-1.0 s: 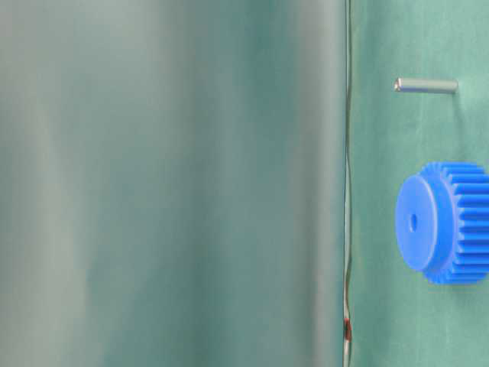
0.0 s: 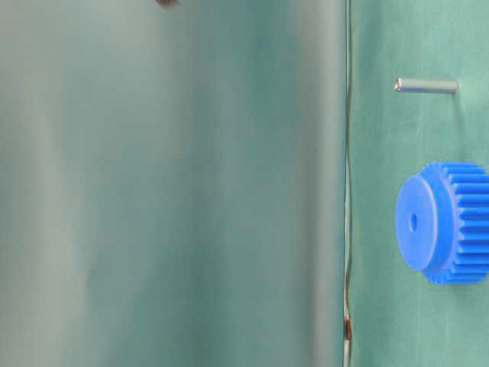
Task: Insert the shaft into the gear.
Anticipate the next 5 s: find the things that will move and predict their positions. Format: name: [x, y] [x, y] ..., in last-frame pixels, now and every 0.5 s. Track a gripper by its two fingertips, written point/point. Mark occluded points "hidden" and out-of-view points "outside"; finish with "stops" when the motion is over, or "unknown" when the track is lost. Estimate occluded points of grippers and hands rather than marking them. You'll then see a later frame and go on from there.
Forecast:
silver metal shaft: [426, 86] [426, 86] [426, 86] [426, 86] [424, 86] [383, 93] [341, 101] [355, 144] [370, 188] [386, 223] [404, 223]
black robot gripper: [171, 5]/[165, 3] [260, 35]/[245, 32] [348, 66]/[326, 61] [417, 91]/[391, 85] [407, 93]/[397, 91] [366, 100]/[358, 98] [325, 107]/[318, 105] [337, 151]/[332, 149] [351, 195]/[345, 193] [366, 232]/[360, 229] [384, 232]/[378, 230]

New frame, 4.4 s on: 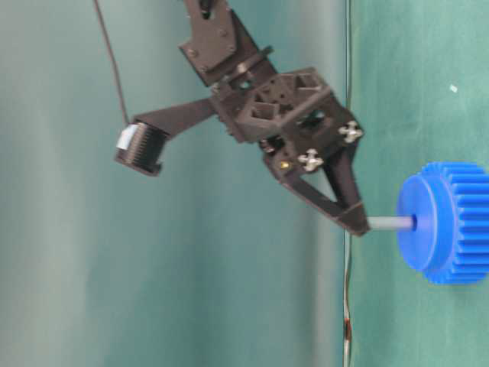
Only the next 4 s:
silver metal shaft: [383, 223] [401, 223] [419, 223] [430, 222] stops
black robot gripper: [362, 232]/[357, 229] [381, 232]/[375, 229] [399, 232]/[393, 230] [411, 233]/[399, 228] [376, 232]/[362, 225] [275, 193]/[270, 191] [176, 89]/[172, 88] [144, 15]/[139, 15] [154, 14]/[150, 14]

